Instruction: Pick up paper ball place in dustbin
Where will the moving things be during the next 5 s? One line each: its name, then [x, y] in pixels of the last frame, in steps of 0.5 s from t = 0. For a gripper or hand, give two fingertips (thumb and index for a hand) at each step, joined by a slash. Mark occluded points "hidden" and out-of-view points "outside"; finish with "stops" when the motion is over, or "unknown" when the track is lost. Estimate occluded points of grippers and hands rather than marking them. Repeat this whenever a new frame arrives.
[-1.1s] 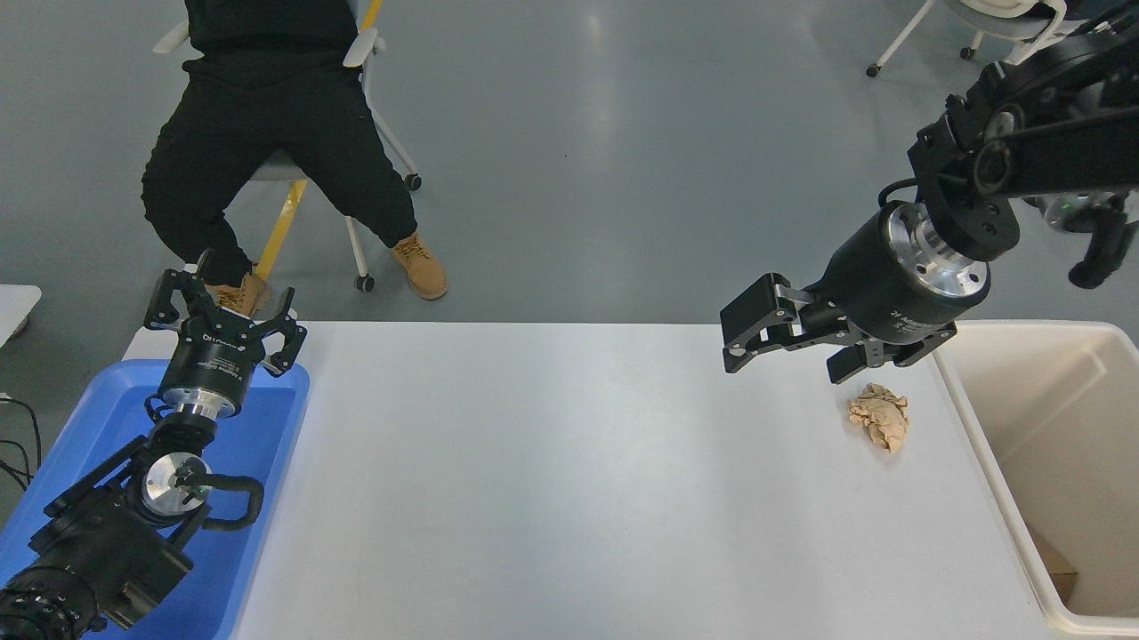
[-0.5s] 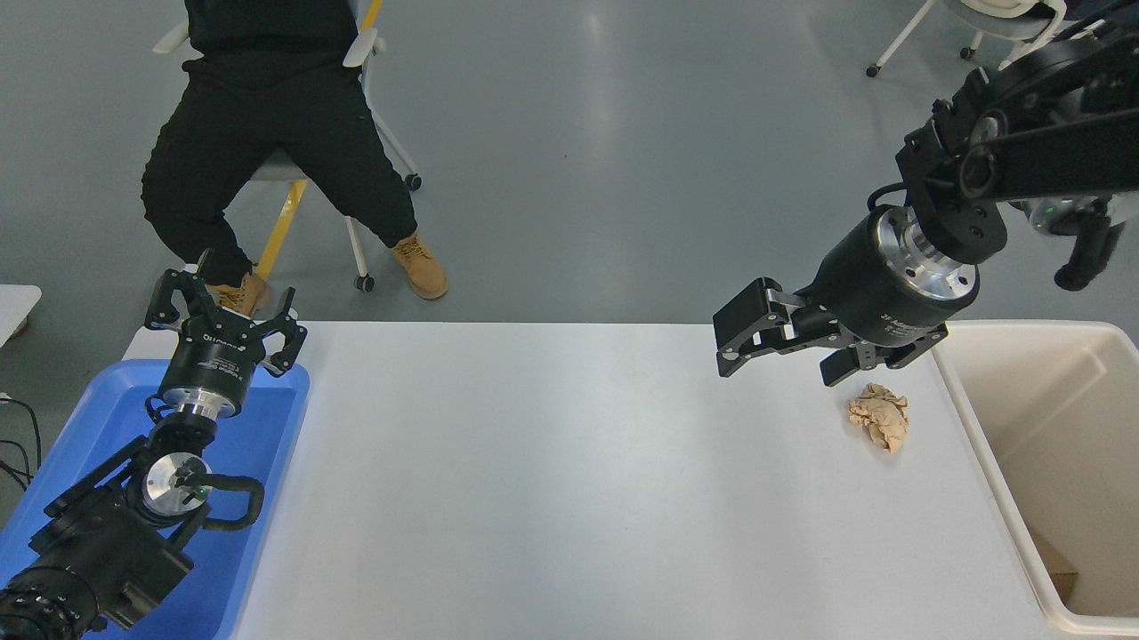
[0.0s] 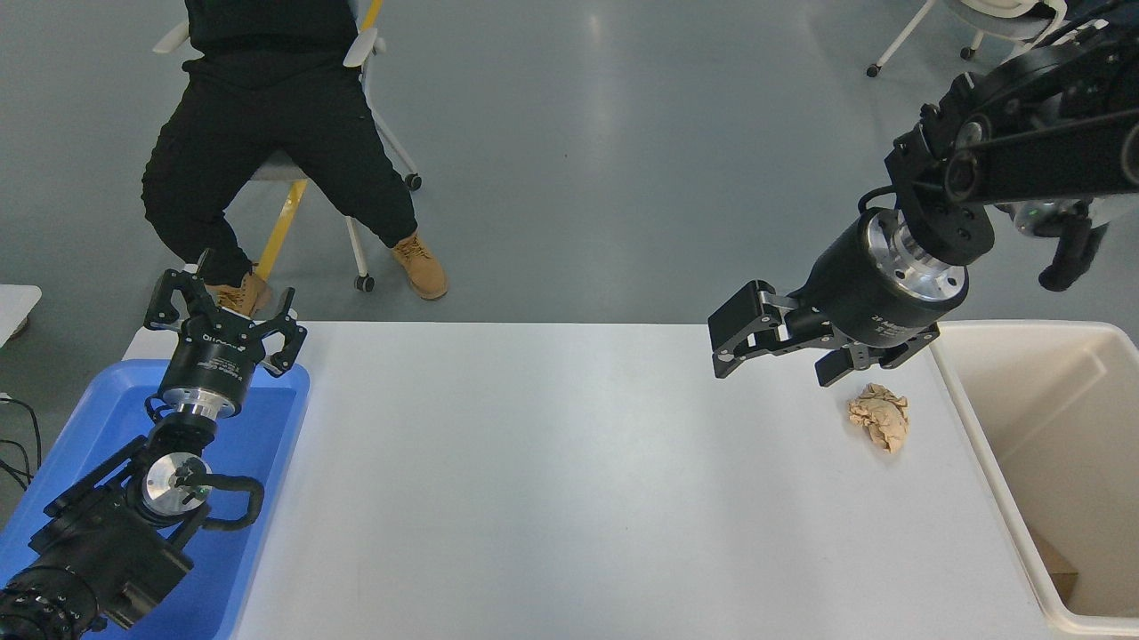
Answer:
crumpled brown paper ball: [879, 418] [879, 418] [879, 418] [879, 418] [879, 418] [879, 418] [879, 418] [881, 416] [878, 414] [863, 409] [890, 346]
robot's right gripper: [723, 364]/[817, 371] [724, 342]/[815, 351] [739, 274]/[818, 294] [808, 263]/[881, 276] [843, 306]/[913, 314] [832, 351]/[894, 371] [849, 375]/[910, 399] [860, 392]/[920, 417] [873, 398]/[905, 412] [867, 415]/[869, 416] [898, 374]/[899, 374]

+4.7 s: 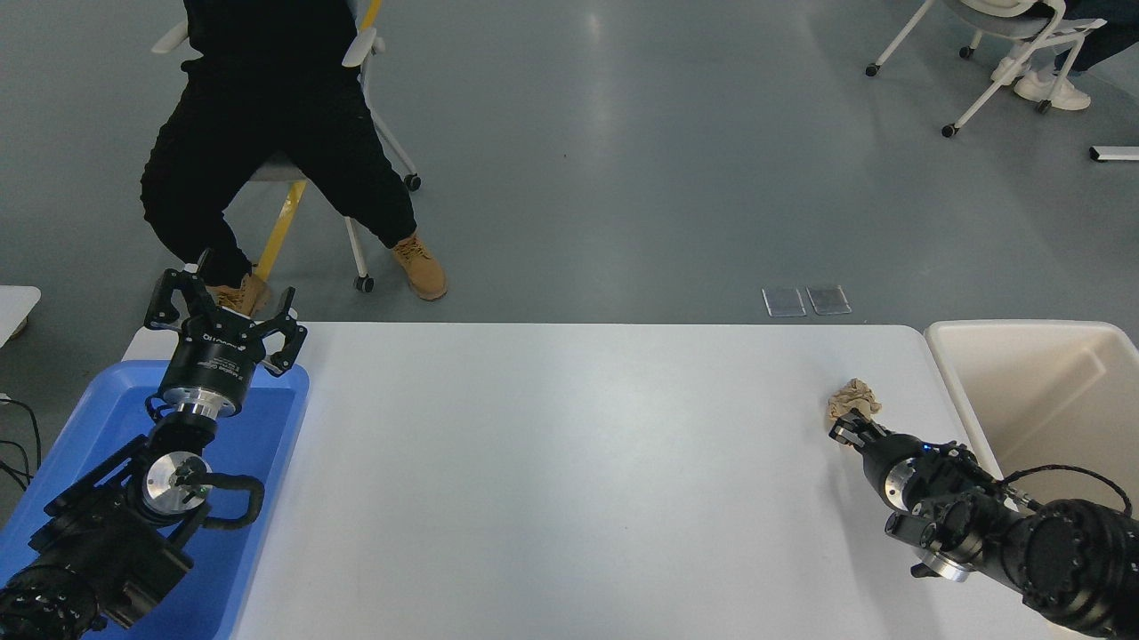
crumpled brown paper ball: [854, 407] [914, 305] [957, 209] [986, 162] [1077, 203] hidden [1103, 432] hidden hidden hidden hidden
human hand on the left: outside outside outside outside outside outside outside outside [217, 4]/[215, 14] [301, 63]/[301, 78] [409, 96]/[409, 115]
human hand on the right: outside outside outside outside outside outside outside outside [329, 105]/[338, 121] [347, 105]/[355, 123] [409, 99]/[412, 121]
robot's right gripper: [858, 413]/[859, 413] [934, 320]/[935, 320] [970, 185]/[971, 186] [991, 148]/[993, 149] [1098, 200]/[1107, 205] outside [1120, 408]/outside [1090, 428]/outside [1042, 313]/[1097, 363] [894, 179]/[954, 217] [810, 274]/[891, 294]

